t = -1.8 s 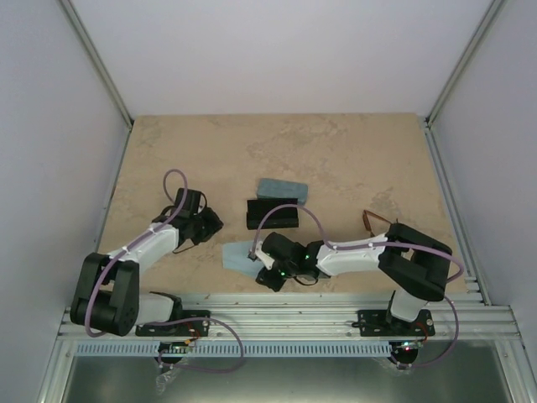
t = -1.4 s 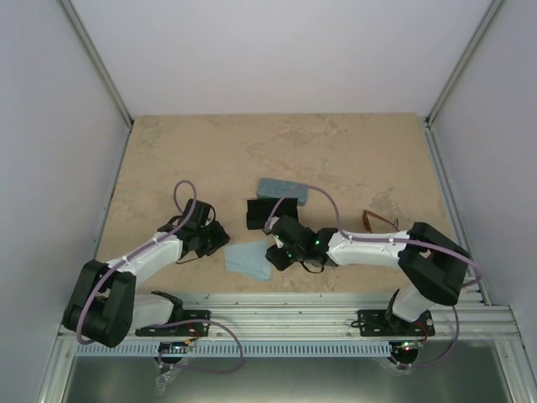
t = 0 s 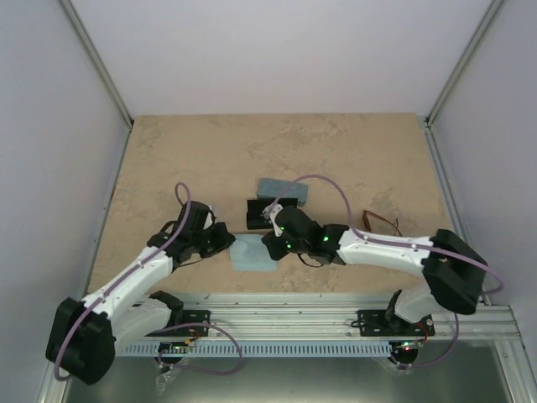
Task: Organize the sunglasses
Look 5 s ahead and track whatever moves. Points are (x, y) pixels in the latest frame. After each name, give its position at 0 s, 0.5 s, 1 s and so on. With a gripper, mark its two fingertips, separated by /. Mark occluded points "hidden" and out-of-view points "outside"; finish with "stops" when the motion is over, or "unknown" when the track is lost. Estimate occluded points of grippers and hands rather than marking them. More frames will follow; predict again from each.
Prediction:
light blue cleaning cloth: (253, 253) (256, 266) (257, 257) (257, 257) (258, 257) (258, 257) (256, 259) (255, 259) (256, 262) stops
robot's left gripper: (234, 239)/(234, 239) (236, 250)/(236, 250) (240, 237)/(240, 237) (241, 234)/(241, 234) (241, 245)/(241, 245) (242, 246)/(242, 246) (241, 249)/(247, 246) (238, 247)/(244, 244) (244, 245)/(248, 242) (246, 243)/(250, 240) (247, 255)/(248, 254)
robot's right gripper: (263, 241)/(263, 240) (269, 260)/(269, 260) (272, 241)/(272, 241) (272, 240)/(272, 239) (273, 248)/(273, 248) (272, 251)/(272, 250) (265, 263)/(273, 256) (265, 271)/(272, 263) (268, 274)/(271, 271) (268, 278)/(270, 276) (266, 264)/(268, 262)

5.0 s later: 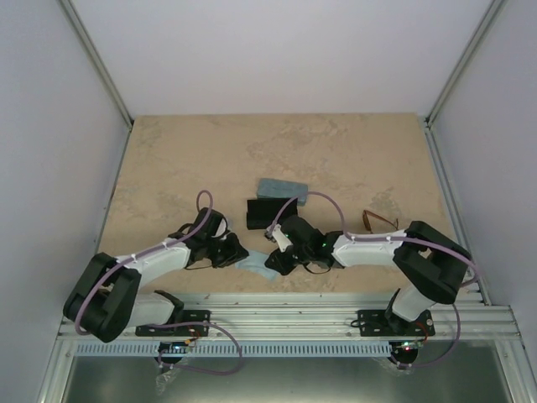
light blue cleaning cloth: (258, 264) (258, 262) (258, 261) (258, 260) (256, 260) (259, 260) (263, 260) (265, 259) (265, 259) (267, 251) (269, 226)
robot's left gripper: (246, 255)/(248, 254) (244, 255)/(245, 254) (245, 255)/(247, 254) (237, 257)/(243, 253) (226, 257)/(235, 252) (227, 257)/(236, 252) (238, 260)/(247, 256) (248, 258)/(254, 255) (250, 256)/(253, 255) (252, 254)/(252, 254) (261, 215)/(261, 215)
robot's right gripper: (266, 265)/(268, 263) (281, 251)/(286, 249) (268, 263)/(273, 260) (291, 264)/(299, 260) (275, 263)/(286, 257) (284, 261)/(292, 257) (287, 259)/(296, 255) (284, 259)/(290, 257) (285, 258)/(285, 258) (286, 254)/(286, 254) (286, 218)/(286, 218)

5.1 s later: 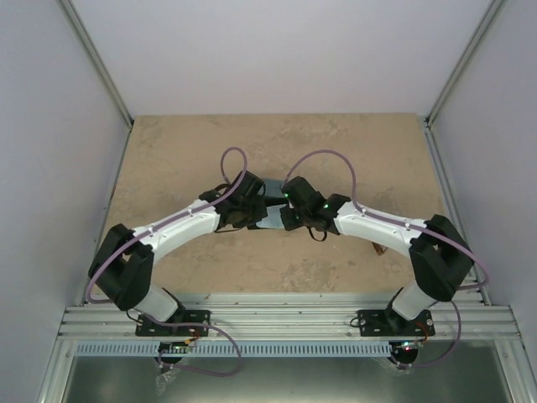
brown sunglasses: (380, 231) (380, 231) (380, 231) (380, 231) (380, 231) (380, 231) (380, 231) (380, 231) (380, 231) (364, 223) (342, 213)
robot's left gripper: (259, 212)/(259, 212) (254, 210)/(254, 210) (255, 212)/(255, 212) (253, 202)/(262, 199) (269, 212)/(285, 210) (271, 218)/(289, 216) (265, 217)/(285, 216) (261, 221)/(282, 221) (261, 209)/(283, 209) (263, 201)/(283, 199) (259, 202)/(279, 198)
robot's right gripper: (287, 214)/(287, 214) (286, 211)/(286, 211) (287, 213)/(287, 213) (284, 202)/(295, 199) (317, 200)/(329, 199) (336, 194)/(349, 195) (367, 200)/(383, 207) (378, 210)/(394, 218) (392, 223)/(405, 233) (388, 236)/(389, 237) (378, 225)/(379, 226)

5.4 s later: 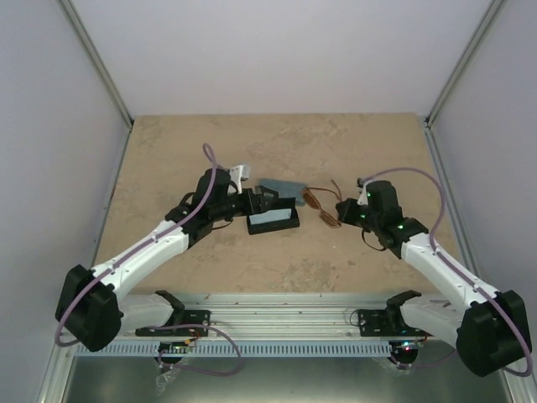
brown sunglasses: (323, 204) (290, 189) (261, 177) (252, 174) (256, 173) (260, 175) (262, 176) (263, 177) (262, 184) (254, 200) (247, 204)
robot's left gripper: (260, 197)/(277, 194) (260, 189)/(272, 183) (254, 187)/(260, 180) (251, 185)/(253, 183) (253, 179)/(253, 179) (263, 182)/(263, 182) (264, 182)/(264, 182) (256, 181)/(256, 181) (265, 188)/(265, 188) (253, 203)/(253, 202) (247, 207)/(247, 207)
robot's right gripper: (337, 206)/(338, 206) (299, 179)/(300, 179) (276, 172)/(277, 172) (268, 175)/(275, 174) (284, 158)/(305, 155) (266, 170)/(273, 168) (258, 178)/(269, 173) (294, 177)/(299, 176) (271, 179)/(277, 177) (315, 210)/(321, 209) (295, 224)/(301, 223)

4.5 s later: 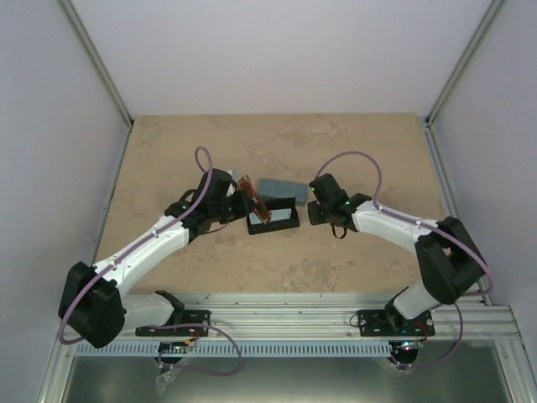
light blue cleaning cloth: (270, 217) (266, 215) (257, 212) (253, 212) (253, 213) stops
black open glasses case: (273, 216) (266, 216) (256, 213) (253, 212) (253, 212) stops
brown sunglasses: (254, 200) (247, 204) (240, 209) (246, 209) (253, 209) (255, 212) stops
robot's left gripper: (253, 203)/(253, 203) (247, 207)/(247, 207) (234, 212)/(234, 211) (238, 209)/(239, 209) (249, 210)/(250, 209) (248, 215)/(248, 215) (245, 215)/(253, 210) (231, 203)/(244, 195) (223, 217)/(234, 208) (230, 220)/(239, 212) (230, 223)/(238, 215)
robot's right gripper: (314, 210)/(320, 209) (295, 224)/(301, 223) (267, 237)/(272, 235) (277, 234)/(285, 233) (298, 224)/(307, 223) (304, 223)/(314, 222) (305, 224)/(316, 222) (275, 212)/(287, 206) (246, 209)/(251, 206) (250, 214)/(254, 212) (249, 216)/(250, 216)

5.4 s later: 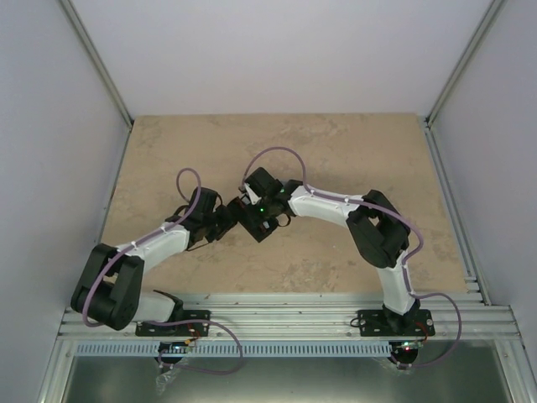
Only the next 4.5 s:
robot's right gripper: (247, 218)/(252, 215) (254, 214)/(261, 209) (256, 213)/(259, 211) (248, 217)/(249, 217) (248, 217)/(253, 214) (251, 214)/(256, 211) (249, 207)/(253, 204) (251, 214)/(252, 214) (250, 215)/(250, 215) (247, 218)/(251, 215)

